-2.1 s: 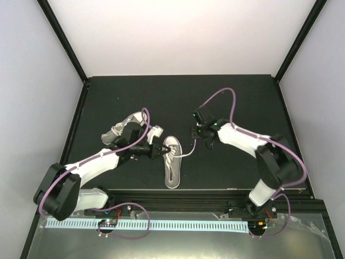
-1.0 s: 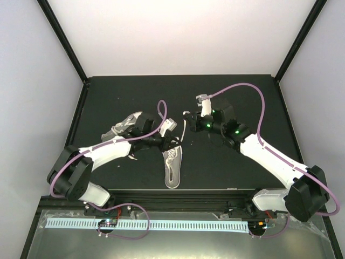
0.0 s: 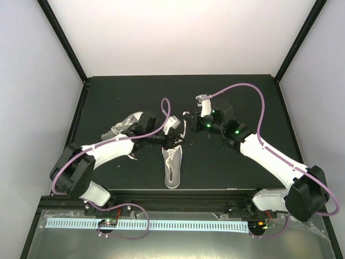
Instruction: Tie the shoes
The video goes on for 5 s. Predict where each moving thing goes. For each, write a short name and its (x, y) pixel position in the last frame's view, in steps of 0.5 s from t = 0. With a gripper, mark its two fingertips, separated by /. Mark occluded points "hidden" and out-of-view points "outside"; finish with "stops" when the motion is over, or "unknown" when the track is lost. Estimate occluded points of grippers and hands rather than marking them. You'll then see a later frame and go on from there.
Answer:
left gripper: (184, 139)/(184, 142) (183, 140)/(183, 142) (174, 146)/(173, 147) (167, 151)/(167, 153) (167, 150)/(167, 152) (166, 149)/(166, 151) (166, 150)/(166, 152) (168, 147)/(168, 149) stops
right gripper: (183, 115)/(183, 118) (179, 117)/(179, 119) (165, 121)/(166, 125) (158, 126)/(160, 131) (165, 137)/(166, 141) (171, 147)/(172, 150) (169, 142)/(169, 143) (181, 140)/(181, 142) (182, 162)/(181, 163) (173, 155)/(173, 156) (169, 154)/(169, 156)

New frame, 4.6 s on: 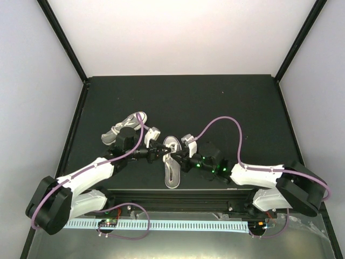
left gripper: (171, 149)/(171, 151) (170, 147)/(170, 149) (169, 146)/(169, 147) (169, 146)/(168, 148) (167, 148)/(167, 154) (165, 152)/(165, 157) (163, 155)/(163, 160) (162, 158)/(161, 162) (161, 160)/(160, 164) (159, 163)/(159, 166) (158, 163)/(158, 165)
right gripper: (171, 154)/(171, 156) (169, 154)/(169, 156) (167, 155)/(167, 156) (165, 157)/(165, 158) (162, 159)/(162, 161) stops

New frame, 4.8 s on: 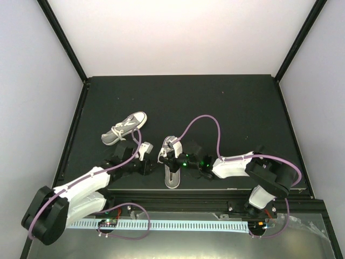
left gripper: (158, 164)/(158, 167) (158, 160)/(158, 163) (157, 157)/(157, 159) (151, 153)/(152, 155) (149, 152)/(149, 154) (149, 152)/(149, 154) (140, 149)/(141, 150) (134, 145)/(135, 147) (146, 142)/(147, 144) (162, 137)/(163, 139) (169, 146)/(169, 147)
right gripper: (160, 158)/(160, 160) (160, 156)/(160, 159) (160, 155)/(161, 159) (166, 154)/(167, 157) (167, 152)/(167, 154) (160, 151)/(160, 154) (174, 141)/(174, 143) (191, 146)/(192, 148) (172, 167)/(172, 169) (157, 173)/(157, 178) (173, 143)/(168, 153)

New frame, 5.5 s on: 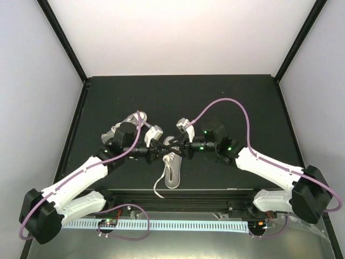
left gripper: (172, 149)/(172, 151) (171, 154)/(171, 156) (169, 164)/(169, 166) (168, 166)/(168, 168) (164, 164)/(164, 166) (159, 161)/(159, 163) (152, 157)/(152, 160) (146, 153)/(146, 156) (147, 155)/(147, 157) (154, 161)/(154, 163) (162, 166)/(161, 169)
right gripper: (169, 141)/(168, 148) (172, 139)/(172, 141) (175, 136)/(176, 139) (178, 135)/(179, 138) (187, 135)/(188, 138) (198, 135)/(200, 139) (213, 137)/(213, 140) (227, 138)/(227, 141) (233, 140)/(233, 143) (232, 141)/(232, 144) (231, 142)/(231, 145)

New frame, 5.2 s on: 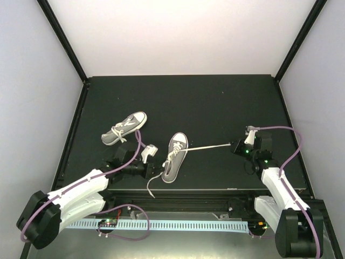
left gripper: (164, 168)/(164, 170) (162, 164)/(162, 167) (161, 163)/(161, 166) (160, 163)/(160, 165) (164, 164)/(163, 167) (168, 166)/(167, 169) (168, 164)/(167, 168) (168, 160)/(167, 163) (169, 156)/(168, 158) (171, 152)/(171, 154) (173, 149)/(172, 151)
right gripper: (230, 142)/(230, 145) (230, 142)/(230, 144) (229, 142)/(229, 144) (229, 141)/(229, 144) (228, 141)/(228, 144) (227, 141)/(227, 144) (226, 142)/(227, 144) (188, 127)/(189, 130) (170, 129)/(173, 134) (179, 146)/(180, 155) (178, 151)/(174, 158)

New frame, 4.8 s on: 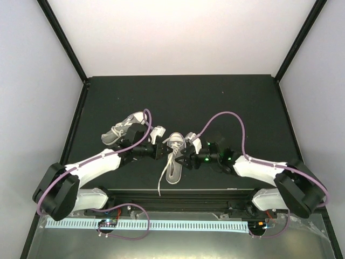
left gripper: (172, 149)/(172, 151) (173, 149)/(172, 152) (174, 149)/(173, 153) (166, 141)/(166, 143) (168, 140)/(167, 143) (167, 139)/(167, 142) (168, 137)/(167, 141) (165, 136)/(164, 140) (154, 147)/(153, 150) (166, 179)/(164, 181) (179, 186)/(177, 188)
right gripper: (181, 151)/(175, 160) (174, 151)/(173, 156) (174, 149)/(174, 151) (175, 146)/(175, 148) (175, 146)/(175, 148) (175, 147)/(175, 149) (175, 148)/(175, 150) (175, 149)/(175, 150) (174, 147)/(174, 149) stops

